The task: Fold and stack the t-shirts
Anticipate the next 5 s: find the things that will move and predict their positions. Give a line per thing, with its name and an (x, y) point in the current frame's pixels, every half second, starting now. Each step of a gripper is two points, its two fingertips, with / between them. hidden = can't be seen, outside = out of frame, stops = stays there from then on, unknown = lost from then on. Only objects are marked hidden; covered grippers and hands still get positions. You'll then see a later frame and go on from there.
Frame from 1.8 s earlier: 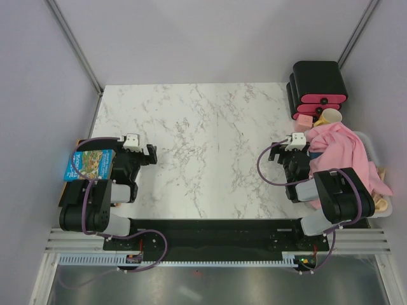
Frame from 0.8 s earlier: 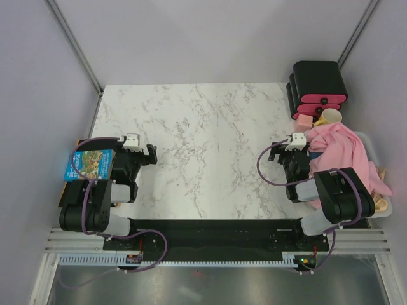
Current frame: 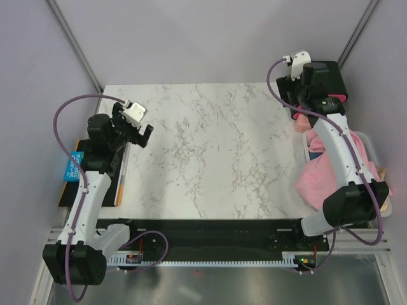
pink t-shirt: (340, 168) (340, 168) (340, 168) (342, 154) (299, 125) (246, 120) (222, 140) (228, 142) (228, 142) (228, 142) (222, 139)
robot's left gripper: (133, 114)/(152, 128) (144, 135)/(156, 156) (155, 133)/(164, 155) (160, 136)/(166, 155) (167, 134)/(172, 151) (168, 133)/(172, 147) (173, 136)/(178, 153) (196, 168)/(194, 181) (197, 163)/(196, 174) (198, 162)/(197, 166) (189, 140)/(189, 140)
robot's right gripper: (288, 95)/(311, 87) (326, 135)/(352, 128) (331, 160)/(346, 160) (342, 136)/(342, 136) (313, 61)/(313, 61) (251, 63)/(251, 63) (254, 124)/(257, 106) (279, 98)/(293, 79) (281, 104)/(295, 85) (280, 109)/(294, 90) (279, 131)/(289, 112)

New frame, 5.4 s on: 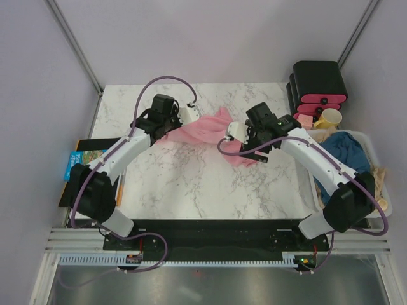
pink t-shirt: (215, 135) (215, 135) (215, 135) (215, 135) (214, 130) (216, 117) (222, 126) (223, 155) stops
robot's left gripper: (169, 120)/(169, 120) (168, 116)/(168, 116) (167, 116)/(167, 116) (167, 116)/(167, 116) (156, 116)/(156, 116) (137, 102)/(137, 102) (141, 111)/(141, 111) (163, 151)/(163, 151) (161, 149)/(162, 159) (163, 153)/(164, 157) (164, 164)/(164, 168)
robot's right gripper: (258, 157)/(262, 138) (238, 166)/(243, 149) (220, 167)/(226, 153) (226, 154)/(226, 154) (246, 117)/(246, 117) (287, 90)/(287, 90) (296, 74)/(296, 74) (261, 104)/(261, 104) (257, 111)/(257, 111) stops

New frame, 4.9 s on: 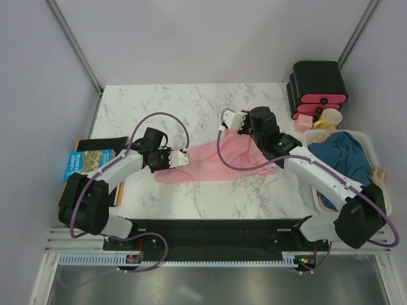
pink t-shirt: (223, 158) (223, 158) (220, 155) (212, 143) (214, 133) (207, 137) (205, 85) (206, 45) (214, 131) (220, 171) (216, 157)
robot's left gripper: (163, 163)/(164, 168) (164, 165)/(164, 166) (163, 151)/(163, 151) (153, 106)/(153, 106) (128, 108)/(128, 108) (130, 80)/(130, 80) (123, 25)/(123, 25) (105, 34)/(105, 34) (159, 123)/(159, 123) (154, 153)/(154, 153) (165, 129)/(165, 129)
robot's right gripper: (255, 113)/(255, 113) (255, 113)/(255, 113) (257, 113)/(257, 113) (265, 100)/(265, 100) (302, 95)/(302, 95) (293, 68)/(293, 68) (283, 21)/(283, 21) (305, 28)/(305, 28) (281, 122)/(281, 122) (283, 146)/(283, 146) (282, 116)/(282, 116)

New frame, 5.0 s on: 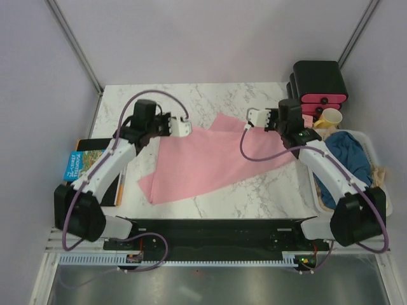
pink t-shirt: (216, 156) (221, 49) (222, 104) (224, 134) (224, 140) (224, 145) (225, 144) (225, 142) (226, 139) stops
robot's left gripper: (166, 122)/(166, 122) outside (163, 129)/(163, 129) (159, 166)/(159, 166) (154, 182)/(154, 182) (152, 190)/(152, 190) (155, 176)/(155, 176) (160, 161)/(160, 161) (159, 151)/(159, 151) (159, 146)/(159, 146) (160, 144)/(160, 144)
robot's right gripper: (282, 111)/(282, 111) (312, 3)/(312, 3) (286, 106)/(286, 106) (286, 168)/(286, 168) (285, 179)/(285, 179) (287, 189)/(287, 189) (283, 176)/(283, 176) (281, 160)/(281, 160) (281, 148)/(281, 148) (278, 141)/(278, 141) (274, 133)/(274, 133)

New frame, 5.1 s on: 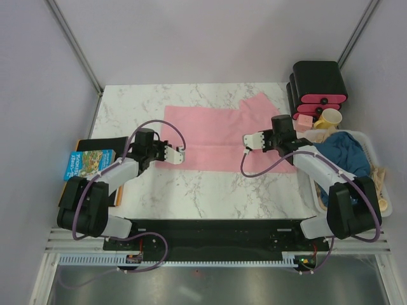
pink t-shirt: (226, 137) (226, 137) (226, 137) (226, 137) (226, 137) (226, 137) (225, 137) (220, 148) (219, 152) stops
robot's left gripper: (160, 144)/(160, 144) (158, 136)/(159, 145) (152, 128)/(153, 141) (161, 165)/(159, 176) (163, 155)/(161, 166) (162, 157)/(161, 162) (159, 160)/(159, 160) (152, 174)/(152, 174) (152, 170)/(148, 187) (154, 153)/(154, 155) (156, 160)/(156, 160)
robot's right gripper: (274, 133)/(274, 133) (273, 134)/(272, 120) (276, 135)/(277, 122) (282, 172)/(280, 160) (278, 179)/(277, 167) (278, 176)/(277, 166) (278, 169)/(278, 169) (271, 181)/(271, 181) (277, 197)/(273, 186) (255, 164)/(255, 164) (246, 165)/(246, 165)

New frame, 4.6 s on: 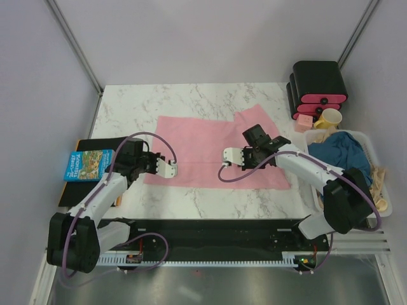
robot's left gripper: (155, 156)/(155, 157) (156, 160)/(156, 161) (156, 160)/(156, 160) (156, 160)/(156, 160) (156, 160)/(156, 160) (156, 160)/(156, 160) (156, 160)/(156, 161) (157, 160)/(157, 161) (158, 162)/(158, 163) (158, 156)/(158, 159) (162, 106)/(170, 117)
robot's right gripper: (252, 164)/(252, 164) (246, 167)/(246, 167) (244, 166)/(244, 166) (241, 150)/(241, 150) (247, 119)/(251, 112) (260, 141)/(263, 135) (257, 149)/(259, 144) (258, 146)/(258, 146) (263, 139)/(263, 139) (269, 144)/(273, 137) (265, 106)/(274, 99)

